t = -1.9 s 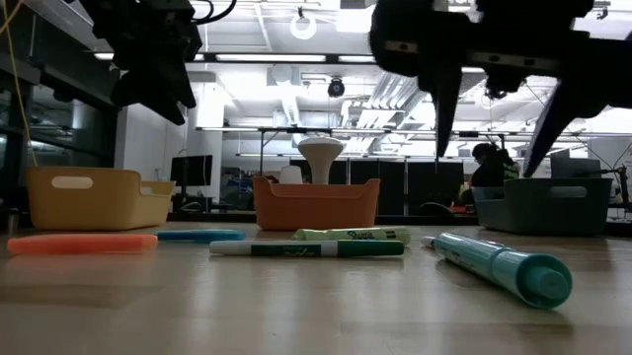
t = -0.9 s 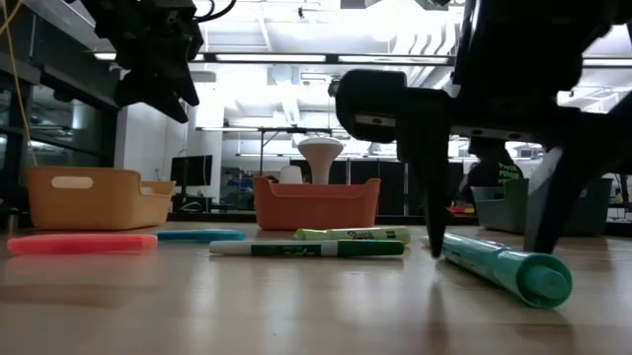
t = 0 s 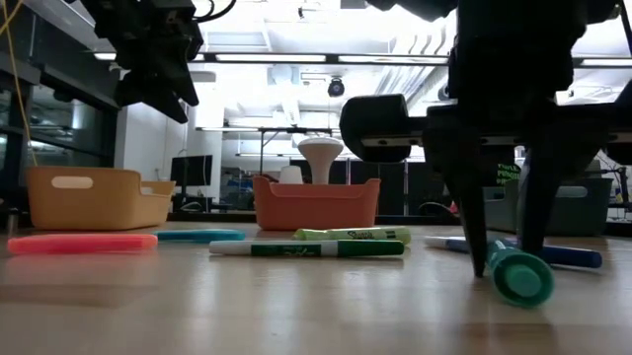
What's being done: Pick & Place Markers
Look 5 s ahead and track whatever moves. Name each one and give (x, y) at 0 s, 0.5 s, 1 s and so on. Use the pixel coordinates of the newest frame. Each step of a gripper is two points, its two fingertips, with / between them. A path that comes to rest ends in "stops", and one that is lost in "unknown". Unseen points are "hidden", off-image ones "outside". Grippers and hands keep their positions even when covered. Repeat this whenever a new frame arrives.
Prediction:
teal highlighter: (513, 270) (477, 267) (343, 107) (292, 13) hidden hidden hidden hidden hidden hidden hidden
blue Expo marker: (513, 250) (527, 249) stops
robot's left gripper: (190, 105)/(200, 88) (190, 104)/(200, 87) (189, 103)/(199, 86) (239, 52)/(242, 26) outside outside outside outside outside outside outside
robot's right gripper: (514, 305)/(491, 301) (472, 265)/(451, 262) (335, 85)/(321, 88) outside outside outside outside outside outside outside outside

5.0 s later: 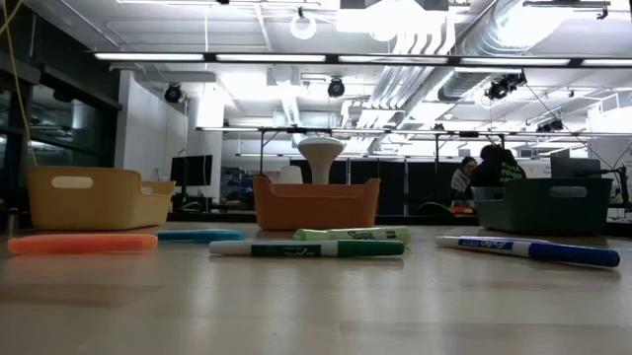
teal highlighter: hidden (210, 5) (155, 81) (128, 131) hidden hidden hidden hidden hidden hidden hidden
robot's left gripper: outside (233, 13)/(237, 8) (171, 93)/(177, 91) (129, 135)/(137, 134) (99, 181)/(107, 182) (87, 195)/(101, 197) (99, 187)/(116, 189) (125, 138)/(140, 139) (143, 106)/(155, 102) (117, 108)/(129, 103) (75, 171)/(86, 168)

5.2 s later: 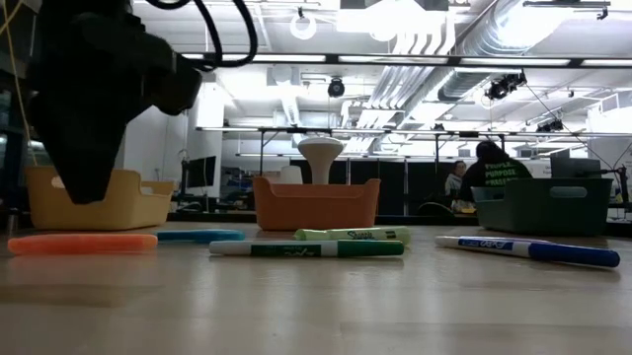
orange highlighter: (83, 244) (83, 244) (83, 244) (86, 244) (128, 242) (195, 238) (262, 234) (288, 243) (303, 254) stops
robot's left gripper: (88, 182)/(100, 177) (78, 195)/(87, 191) (61, 243)/(64, 248) (59, 265)/(59, 269) (61, 268)/(61, 270) (134, 216)/(136, 216) (203, 166)/(203, 166) (216, 169)/(217, 169) (233, 169)/(233, 169) (266, 134)/(267, 133) (295, 112)/(312, 77)
robot's right gripper: outside outside outside outside outside outside/(439, 2) (419, 14)/(402, 51) (440, 30)/(418, 68) (449, 56)/(429, 91) (451, 60)/(431, 94) (452, 63)/(432, 96)

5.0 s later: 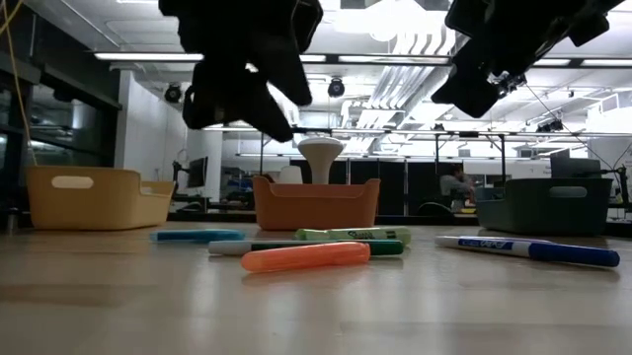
orange highlighter: (306, 256) (306, 256) (306, 256) (306, 256) (306, 256) (306, 256) (303, 255) (307, 257) (347, 178) (397, 89) (436, 21)
robot's left gripper: (295, 112)/(312, 77) (290, 145)/(312, 131) (285, 165)/(317, 152) (288, 168)/(321, 156) (297, 215)/(330, 209) (293, 258)/(321, 260) (279, 285)/(295, 289) (293, 290)/(298, 291) (350, 169)/(354, 167) (403, 90)/(407, 87) (428, 2)/outside
robot's right gripper: (452, 63)/(432, 96) (459, 71)/(438, 104) (493, 82)/(465, 117) (508, 67)/(479, 110) (514, 47)/(483, 96) (512, 42)/(481, 91) (506, 40)/(477, 88) (504, 38)/(475, 87) (504, 40)/(474, 88) (484, 18)/(455, 68) outside/(427, 20)

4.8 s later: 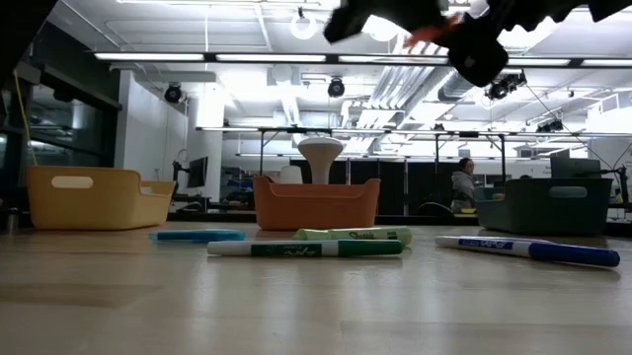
orange highlighter: (436, 28) (434, 10) (439, 5) (440, 7) (440, 11) (441, 15) (450, 57) (477, 118) (517, 152) hidden hidden
robot's left gripper: (434, 17)/(438, 13) outside outside outside outside (430, 4)/outside (338, 60)/(345, 54) (318, 83)/(323, 83) (349, 92)/(353, 89) (369, 79)/(371, 73) (370, 76)/(371, 70)
robot's right gripper: outside/(433, 34) outside outside/(430, 6) outside outside outside/(435, 3) (445, 45)/(443, 50) (467, 115)/(470, 117) (509, 154)/(514, 155) (525, 188)/(531, 189) (526, 198)/(540, 199)

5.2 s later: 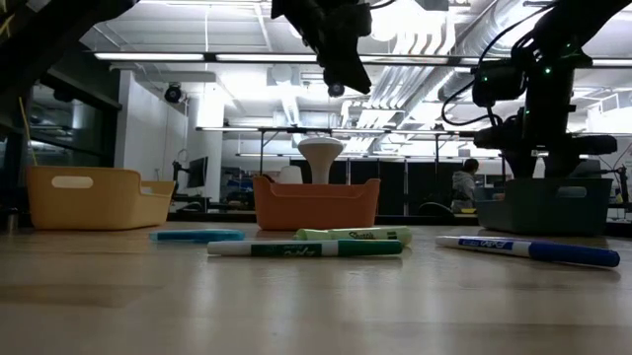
robot's left gripper: (369, 77)/(370, 71) (350, 88)/(351, 82) (340, 88)/(342, 80) (319, 89)/(322, 82) (330, 67)/(336, 59) (368, 93)/(379, 83) (379, 163)/(393, 157) (383, 189)/(405, 181) (378, 200)/(409, 192) (359, 231)/(388, 230) (361, 242)/(378, 245)
robot's right gripper: (521, 197)/(542, 198) (478, 135)/(494, 140) (450, 87)/(461, 97) (458, 58)/(464, 72) (485, 28)/(487, 46) (490, 22)/(490, 41) (493, 24)/(492, 43) (497, 28)/(497, 47) stops

